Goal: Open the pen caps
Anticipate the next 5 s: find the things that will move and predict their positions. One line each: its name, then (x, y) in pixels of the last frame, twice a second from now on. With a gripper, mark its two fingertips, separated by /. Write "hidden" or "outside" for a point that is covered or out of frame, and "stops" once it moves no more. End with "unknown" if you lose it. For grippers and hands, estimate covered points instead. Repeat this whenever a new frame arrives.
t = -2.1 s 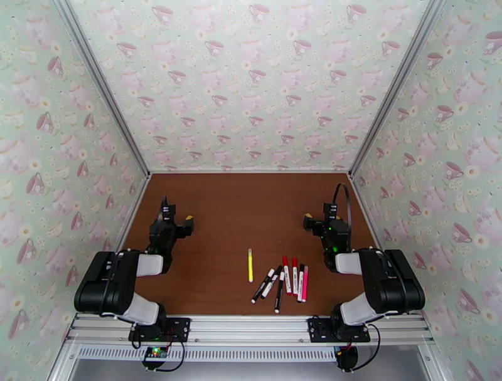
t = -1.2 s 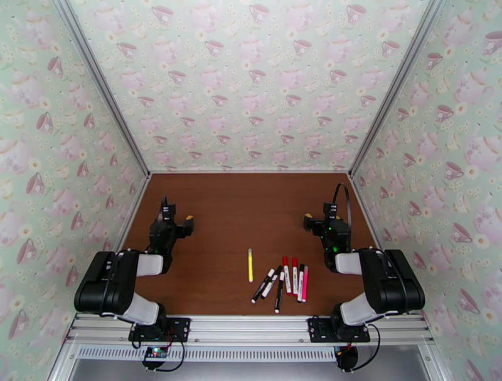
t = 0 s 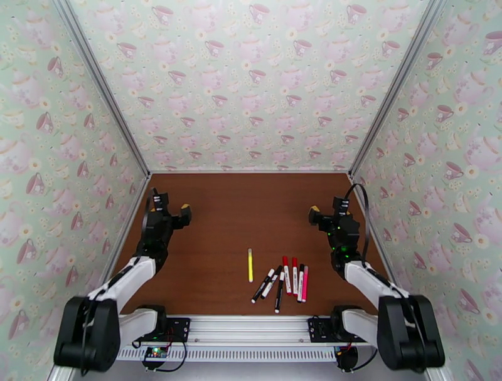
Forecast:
left gripper: (187, 205)/(187, 209) (216, 221)/(217, 226) (242, 245)/(240, 250) (256, 255)/(247, 256) (257, 258)/(246, 260) (256, 260)/(246, 261) (255, 261)/(246, 262) (254, 262)/(247, 262) (253, 263)/(248, 263) (253, 263)/(248, 263) (256, 254)/(251, 258)
right gripper: (313, 207)/(313, 210) (305, 212)/(306, 216) (288, 229)/(290, 233) (281, 239)/(283, 243) (279, 243)/(281, 247) (277, 245)/(280, 249) (277, 245)/(280, 249) (276, 245)/(279, 249) (276, 245)/(279, 249) (276, 245)/(279, 249) (273, 238)/(289, 250)

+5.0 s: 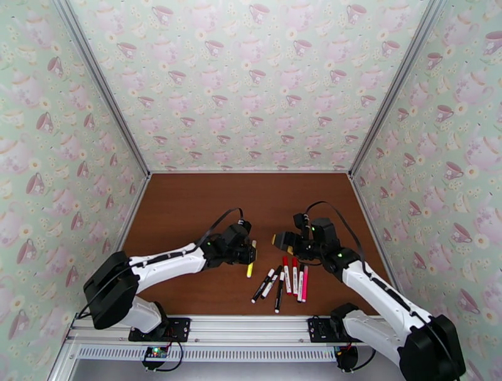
yellow highlighter: (252, 260) (255, 259) (259, 258) (261, 257) (261, 254) (259, 250) (257, 252) (256, 253) (256, 253) (255, 251) (252, 249)
left gripper: (256, 254)/(251, 258) (259, 252)/(255, 257) (262, 251)/(258, 255) (265, 249)/(261, 254) (265, 251)/(261, 255) (266, 255)/(262, 258) (265, 254)/(261, 257) (264, 255)/(260, 258) (264, 254)/(260, 257) (263, 254)/(259, 257) (259, 252)/(255, 255)
right gripper: (273, 238)/(289, 250) (268, 237)/(283, 249) (264, 236)/(277, 247) (260, 235)/(272, 246) (260, 235)/(271, 245) (259, 231)/(268, 241) (257, 231)/(266, 241) (256, 232)/(264, 241) (255, 233)/(260, 237) (254, 231)/(258, 235) (257, 229)/(261, 232)

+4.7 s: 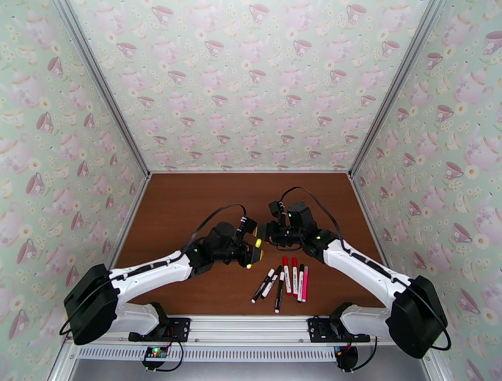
yellow highlighter: (255, 251) (250, 248) (245, 246) (240, 244) (235, 241) (236, 242) (237, 243) (236, 243) (232, 241) (225, 237) (220, 236)
left gripper: (262, 254)/(258, 257) (257, 251)/(253, 254) (253, 248)/(249, 251) (248, 245)/(244, 249) (243, 242)/(239, 245) (244, 243)/(240, 246) (244, 244)/(240, 248) (243, 245)/(240, 248) (239, 243)/(235, 246) (231, 238)/(226, 241) (225, 237)/(220, 238)
right gripper: (253, 230)/(257, 234) (259, 227)/(263, 231) (265, 224)/(269, 227) (271, 221)/(275, 223) (273, 226)/(277, 227) (273, 228)/(278, 229) (272, 230)/(279, 231) (271, 231)/(280, 232) (267, 230)/(278, 232) (262, 228)/(273, 232) (260, 229)/(271, 234)

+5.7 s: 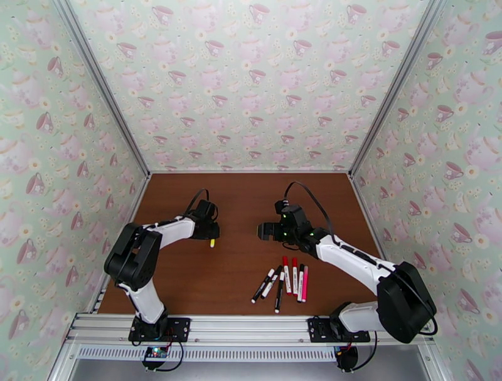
black marker with white ends: (262, 287) (262, 287) (262, 287) (262, 287) (262, 287) (262, 287) (262, 287) (254, 283) (251, 275) (249, 266) (256, 265)
white marker cap: (271, 273) (271, 273) (271, 273) (271, 273) (271, 273) (271, 273) (271, 273) hidden hidden (255, 249) (263, 249)
left gripper: (217, 235)/(212, 235) (218, 234)/(210, 235) (223, 237)/(214, 239) (246, 258)/(240, 262) (258, 271)/(251, 272) (267, 281)/(259, 279) (268, 283)/(260, 280) (259, 281)/(252, 279) (255, 272)/(250, 272) (254, 260)/(249, 263) (261, 258)/(257, 261)
right gripper: (257, 230)/(268, 237) (259, 232)/(269, 238) (261, 235)/(271, 241) (269, 247)/(279, 253) (272, 255)/(282, 260) (273, 262)/(283, 267) (274, 263)/(284, 267) (274, 262)/(284, 267) (271, 255)/(282, 261) (267, 245)/(278, 254) (263, 239)/(273, 251)

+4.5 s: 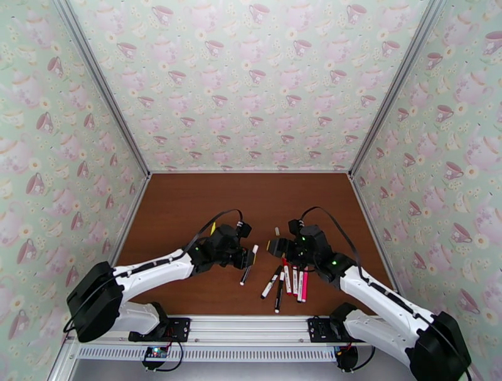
black marker with white ends: (249, 266) (256, 265) (258, 264) (259, 263) (258, 260) (257, 258) (258, 259) (258, 259) (258, 259) (261, 257) (263, 255)
white marker cap: (255, 249) (263, 249) (265, 249) (266, 248) hidden hidden hidden (266, 246) hidden hidden hidden
left gripper: (254, 260)/(249, 263) (261, 258)/(257, 261) (264, 257)/(260, 260) (264, 257)/(260, 260) (265, 260)/(261, 263) (265, 262)/(261, 264) (265, 263)/(261, 265) (265, 264)/(261, 266) (267, 263)/(263, 265) (269, 262)/(265, 264) (271, 261)/(267, 263)
right gripper: (267, 245)/(278, 254) (263, 239)/(273, 251) (260, 241)/(271, 252) (260, 242)/(267, 249) (260, 238)/(264, 244) (260, 237)/(264, 242) (260, 238)/(263, 243) (260, 238)/(263, 243) (260, 237)/(264, 241) (264, 235)/(267, 240) (267, 233)/(270, 238)

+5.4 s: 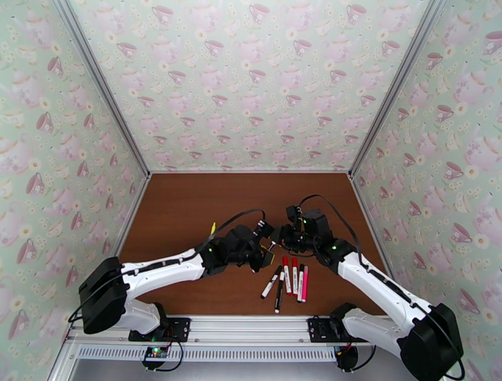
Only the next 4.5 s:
black marker with white ends: (265, 254) (259, 260) (248, 252) (244, 247) stops
white marker cap: (275, 241) hidden hidden hidden hidden hidden hidden (282, 231) (282, 231) hidden
left gripper: (273, 260)/(268, 262) (267, 265)/(262, 266) (257, 254)/(252, 257) (252, 249)/(248, 252) stops
right gripper: (270, 232)/(273, 237) (278, 223)/(281, 227) (283, 222)/(286, 226) (281, 225)/(285, 227) (280, 226)/(284, 227) (281, 228)/(285, 229) stops

